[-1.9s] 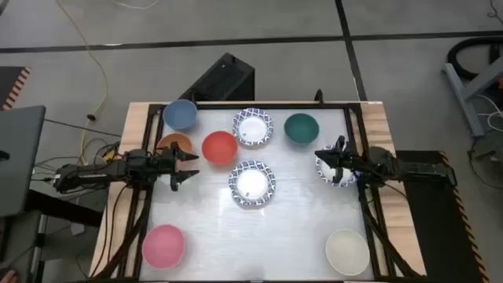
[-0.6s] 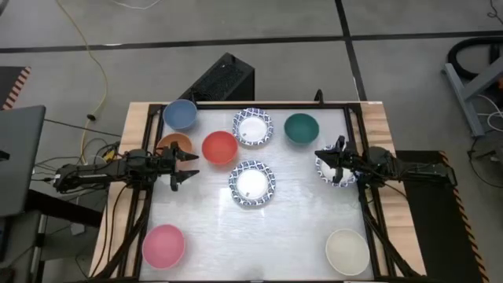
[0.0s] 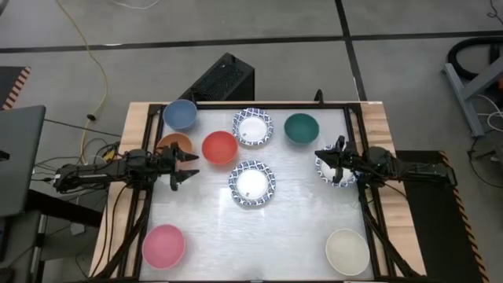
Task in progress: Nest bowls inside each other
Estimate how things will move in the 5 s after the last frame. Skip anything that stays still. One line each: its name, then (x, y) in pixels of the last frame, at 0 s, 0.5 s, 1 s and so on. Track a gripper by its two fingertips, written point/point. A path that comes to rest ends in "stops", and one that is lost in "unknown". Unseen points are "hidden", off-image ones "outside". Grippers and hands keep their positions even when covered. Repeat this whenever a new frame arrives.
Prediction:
robot's left gripper: (199, 159)/(199, 171) (198, 157)/(199, 166) (199, 158)/(199, 166) (197, 152)/(198, 155) (196, 150)/(194, 149) (188, 137)/(182, 138) (189, 127)/(190, 132) (178, 118)/(183, 125) stops
robot's right gripper: (314, 154)/(314, 153) (314, 154)/(314, 153) (314, 153)/(314, 153) (314, 153)/(314, 153) (316, 146)/(317, 146) (322, 137)/(322, 137) (335, 129)/(335, 126) (314, 126)/(319, 117) (271, 131)/(276, 120) (260, 146)/(262, 136) (263, 148)/(263, 138)

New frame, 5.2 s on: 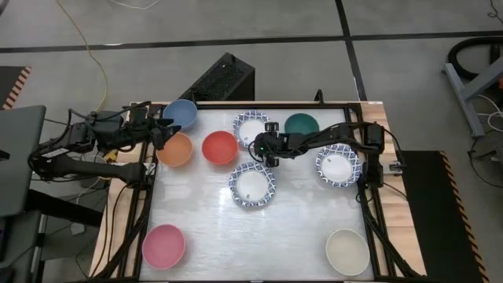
blue patterned paper plate: (253, 130) (251, 128) (249, 131) (259, 150) (260, 171) (255, 177) (255, 176) (251, 178) (252, 175) (252, 180) (251, 182)
robot's right gripper: (264, 145)/(264, 137) (261, 136)/(261, 136) (264, 137)/(264, 137) (284, 155)/(284, 155) (279, 179)/(279, 178) (275, 188)/(275, 188) (270, 189)/(270, 189) (270, 187)/(270, 187) (270, 182)/(270, 182) (271, 190)/(269, 186) (273, 203)/(272, 192)

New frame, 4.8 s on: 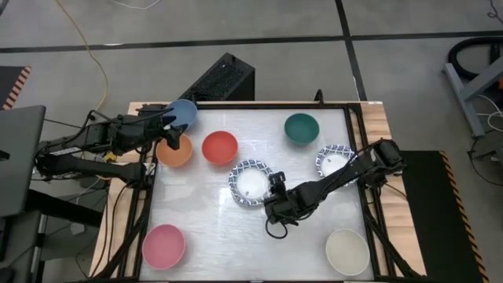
blue patterned paper plate: (338, 166) (338, 166) (338, 166) (338, 166) (338, 166) (339, 166) (324, 165) (292, 155) (261, 163) (255, 172) (253, 178)
robot's left gripper: (177, 117)/(188, 125) (181, 121)/(190, 130) (185, 125)/(193, 134) (193, 127)/(201, 136) stops
robot's right gripper: (272, 198)/(270, 190) (285, 199)/(288, 189) (311, 194)/(320, 187) (312, 180)/(320, 175) (315, 182)/(323, 176) (318, 179)/(324, 174) (315, 175)/(316, 174) (293, 172)/(293, 172) (275, 178)/(275, 177) (269, 187)/(269, 187) (267, 196)/(267, 196)

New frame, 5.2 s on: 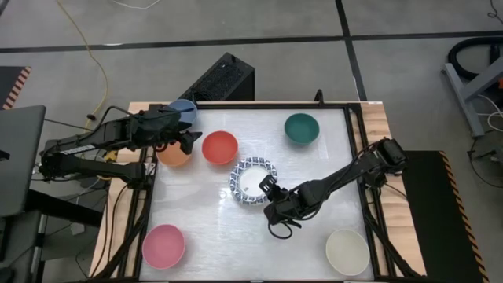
blue bowl: (180, 116) (180, 116) (180, 116) (180, 116) (180, 116) (180, 116) (181, 116) (187, 108) (206, 121) (219, 125) (227, 115)
robot's left gripper: (193, 125)/(202, 133) (193, 125)/(202, 133) (194, 128)/(203, 136) (188, 133)/(199, 142) (187, 122)/(198, 130) (190, 123)/(199, 131) (195, 126)/(195, 126) (200, 123)/(200, 123) (204, 140)/(204, 141) (210, 138)/(210, 138) (218, 125)/(218, 125)
robot's right gripper: (267, 194)/(267, 194) (267, 197)/(265, 194) (267, 203)/(264, 195) (276, 171)/(277, 164) (284, 164)/(286, 157) (285, 165)/(287, 157) (285, 165)/(287, 157) (277, 156)/(280, 149) (266, 136)/(269, 129) (258, 122)/(262, 115) (250, 119)/(258, 110)

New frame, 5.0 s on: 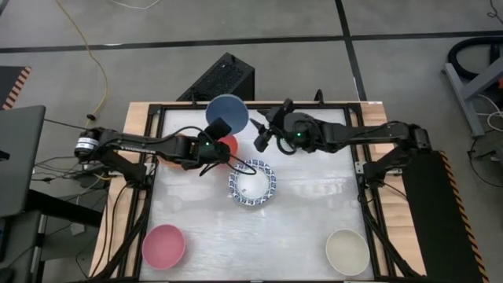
blue bowl: (227, 115) (236, 117) (240, 121) (246, 130) (248, 141) (253, 163) (252, 169) (252, 175) (252, 179) stops
robot's left gripper: (218, 125)/(218, 125) (226, 127)/(226, 127) (229, 129)/(229, 129) (242, 141)/(239, 144) (223, 128)/(224, 139) (196, 114)/(202, 126) (194, 118)/(200, 130) (194, 119)/(200, 130) (194, 119)/(200, 130) (194, 119)/(200, 130) (186, 124)/(193, 132)
robot's right gripper: (250, 119)/(258, 110) (247, 116)/(256, 107) (254, 115)/(256, 113) (258, 119)/(258, 118) (260, 131)/(260, 131) (262, 147)/(262, 147) (259, 160)/(259, 160) (258, 163)/(258, 163) (257, 163)/(258, 163) (257, 167)/(259, 163) (253, 163)/(257, 155)

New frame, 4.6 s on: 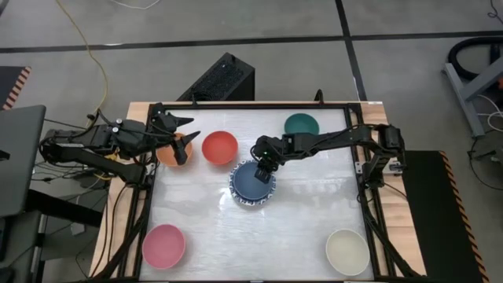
orange bowl: (174, 150) (174, 150) (174, 150) (174, 150) (174, 152) (175, 143) (175, 127) (194, 109) (217, 105) (232, 102) (238, 101)
robot's left gripper: (194, 119)/(200, 130) (184, 128)/(192, 135) (186, 151)/(192, 159) (182, 164)/(188, 171) (176, 165)/(181, 172) (179, 167)/(179, 167) (186, 144)/(186, 144) (203, 128)/(203, 128) (211, 119)/(211, 119) (227, 115)/(227, 115) (227, 114)/(227, 114)
robot's right gripper: (256, 167)/(259, 162) (253, 160)/(257, 153) (257, 159)/(261, 151) (257, 158)/(261, 150) (258, 157)/(261, 149) (258, 152)/(262, 145) (253, 136)/(258, 130) (248, 110)/(253, 104) (246, 92)/(253, 83) (241, 96)/(248, 87) (247, 91)/(255, 84)

